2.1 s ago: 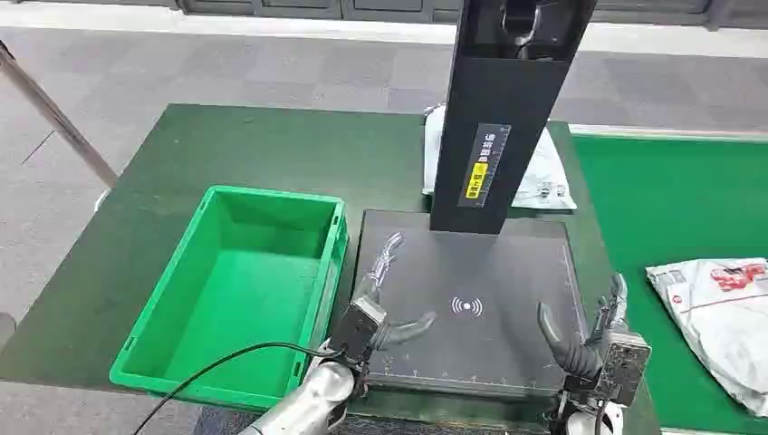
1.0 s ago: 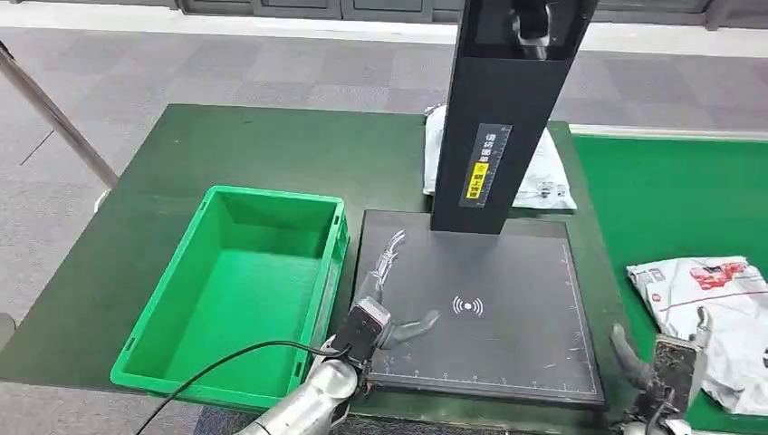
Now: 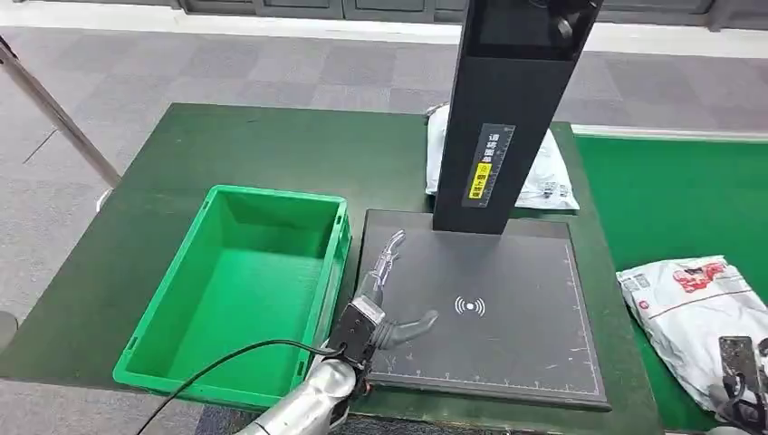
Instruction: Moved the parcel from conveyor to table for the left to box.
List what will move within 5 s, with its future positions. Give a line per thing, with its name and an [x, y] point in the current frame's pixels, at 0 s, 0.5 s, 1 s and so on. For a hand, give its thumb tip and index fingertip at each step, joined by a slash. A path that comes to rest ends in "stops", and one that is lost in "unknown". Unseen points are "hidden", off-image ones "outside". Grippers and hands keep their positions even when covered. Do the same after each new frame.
white printed mailer bag: [698, 326] [692, 327] [661, 311] [604, 284] [538, 288] [479, 306] [443, 316] [449, 316] [447, 315] [426, 272] [320, 200]
left robot hand: [438, 312]/[403, 232] [442, 315]/[409, 233] [430, 305]/[398, 225] [412, 290]/[376, 212] [408, 281]/[370, 204] [413, 280]/[377, 200] [425, 292]/[397, 210] [453, 338]/[454, 273] [452, 353]/[468, 317] [425, 309]/[423, 274] [330, 246]/[310, 214]
right robot hand: [713, 387]/[766, 344] [708, 391]/[756, 340] [688, 370]/[720, 333] [646, 342]/[675, 315] [588, 338]/[626, 311] [527, 349]/[574, 303] [494, 351]/[547, 292] [530, 324]/[590, 277] [572, 305]/[637, 270] [573, 305]/[639, 274] [575, 316]/[641, 285]

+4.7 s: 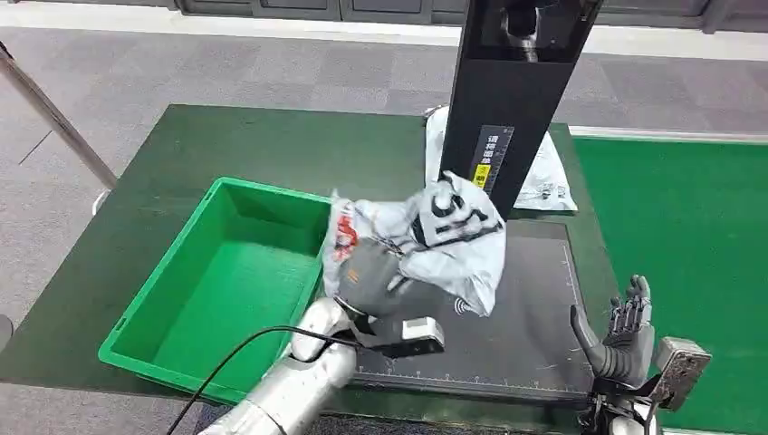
white printed mailer bag: [416, 244] [256, 171] [218, 208] [192, 244] [214, 271] stops
white printed mailer bag: hidden hidden hidden hidden hidden [766, 318] [764, 321] [762, 326] [760, 330] [758, 333] [756, 337]
left robot hand: [414, 282]/[402, 246] [275, 221]/[248, 192] [250, 236]/[225, 203] [236, 252]/[209, 208] [266, 266]/[225, 190] [331, 246]/[287, 171] [389, 257]/[355, 179] [435, 298]/[410, 224] [446, 309]/[420, 234] [440, 317]/[416, 241] [436, 323]/[414, 246]
right robot hand: [574, 306]/[640, 276] [576, 322]/[642, 291] [574, 322]/[641, 290] [571, 321]/[639, 289] [566, 317]/[631, 285] [566, 306]/[633, 278] [571, 293]/[636, 270] [578, 295]/[647, 273] [591, 300]/[664, 282] [661, 324]/[724, 315] [724, 352]/[766, 348]

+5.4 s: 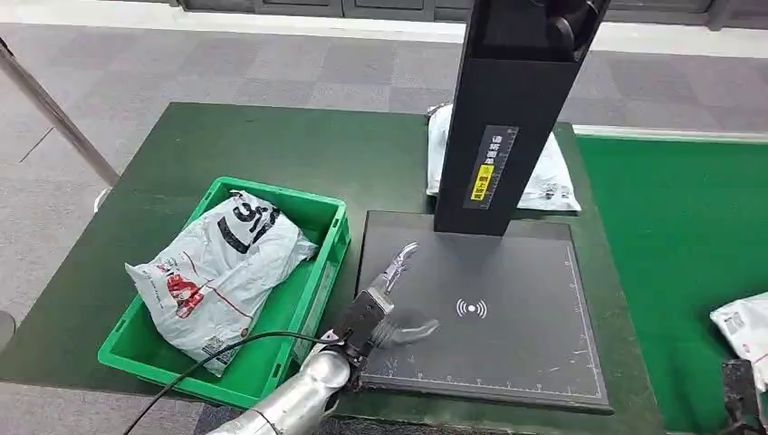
white printed mailer bag: [755, 340] [753, 341] [750, 342] [747, 342] [743, 341] [737, 339] [730, 338] [728, 332] [679, 289] [568, 261] [481, 281]
left robot hand: [438, 322]/[416, 244] [434, 321]/[412, 244] [429, 320]/[408, 243] [423, 317]/[400, 242] [422, 316]/[398, 242] [422, 315]/[398, 242] [423, 314]/[399, 241] [417, 309]/[393, 236] [406, 294]/[374, 224] [395, 279]/[357, 208] [392, 271]/[352, 197]
right robot hand: [750, 376]/[766, 366] [752, 381]/[766, 368] [749, 381]/[766, 366] [729, 366]/[766, 348] [729, 364]/[766, 343] [732, 369]/[766, 342] [735, 379]/[766, 343] [733, 376]/[762, 345] [676, 352]/[709, 321] [580, 329]/[610, 303] [517, 340]/[535, 304]

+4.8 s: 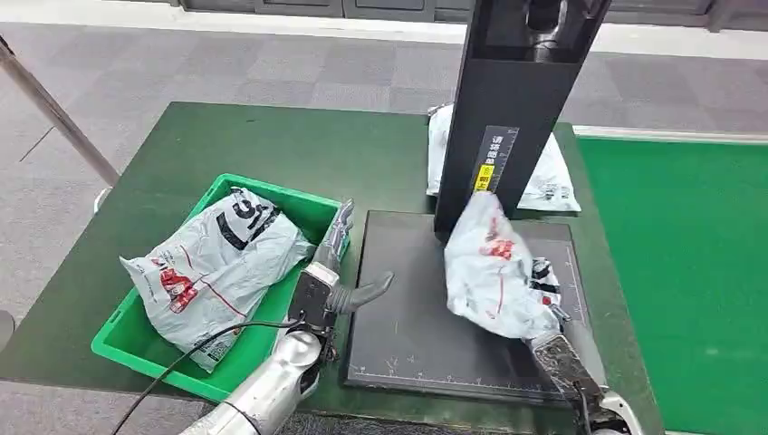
white printed mailer bag: [499, 272] [454, 294] [446, 285] [451, 285] [454, 295] [458, 306] [446, 292] [374, 211] [290, 198] [240, 213] [238, 227]
left robot hand: [391, 274]/[352, 201] [394, 267]/[352, 191] [395, 270]/[356, 193] [433, 314]/[419, 233] [436, 323]/[427, 258] [438, 332]/[435, 283] [422, 319]/[419, 280] [349, 252]/[330, 217] [279, 243]/[260, 213] [243, 248]/[221, 223] [251, 274]/[232, 214]
right robot hand: [530, 333]/[553, 306] [497, 350]/[509, 299] [486, 353]/[528, 282] [562, 305]/[618, 250] [566, 302]/[624, 256] [571, 300]/[631, 262] [573, 299]/[633, 267] [578, 304]/[637, 275] [585, 309]/[642, 280] [584, 308]/[639, 278] [582, 309]/[633, 278]

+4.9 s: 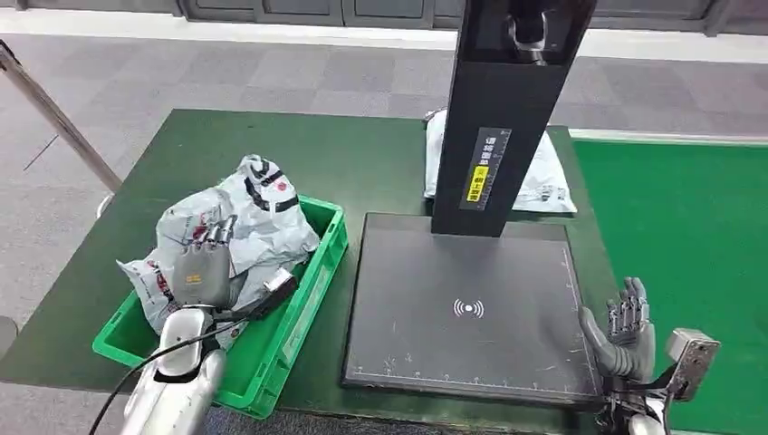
white printed mailer bag: hidden hidden [766, 324] [764, 328] [763, 335] [762, 341] [761, 347] [760, 353] [757, 358] [754, 365] [749, 362]
left robot hand: [247, 273]/[233, 216] [264, 278]/[227, 205] [271, 276]/[245, 199] [374, 273]/[341, 191] [410, 280]/[382, 202] [422, 293]/[393, 218] [429, 304]/[400, 232] [421, 304]/[392, 233] [420, 303]/[394, 230] [415, 294]/[388, 222] [415, 292]/[387, 219]
right robot hand: [583, 309]/[635, 278] [577, 311]/[628, 281] [578, 310]/[630, 280] [580, 291]/[642, 258] [571, 290]/[633, 256] [585, 296]/[654, 267] [615, 310]/[686, 285] [710, 352]/[763, 330] outside outside outside

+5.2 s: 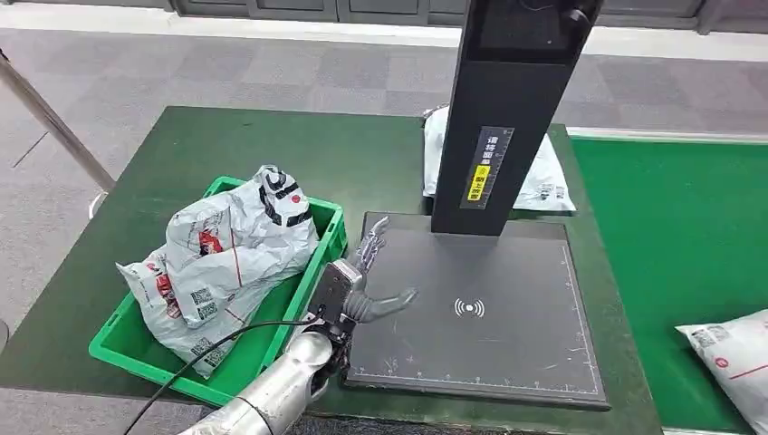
white printed mailer bag: [748, 360] [707, 310] [632, 271] [540, 249] [491, 249] [447, 264] [420, 270] [433, 267] [445, 273] [456, 279] [474, 293]
left robot hand: [415, 291]/[386, 217] [409, 283]/[378, 210] [408, 277]/[374, 203] [409, 274]/[374, 199] [414, 270]/[380, 194] [418, 268]/[387, 189] [417, 270]/[388, 191] [414, 271]/[382, 197] [411, 289]/[385, 218] [420, 311]/[411, 250] [430, 320]/[434, 276]
right robot hand: outside [642, 305]/[686, 284] [594, 298]/[636, 275] [515, 287]/[553, 261] [467, 292]/[498, 259] [436, 306]/[461, 269] [429, 316]/[460, 261] [477, 315]/[529, 247] [558, 305]/[636, 260] [583, 294]/[665, 258] [578, 288]/[655, 252]

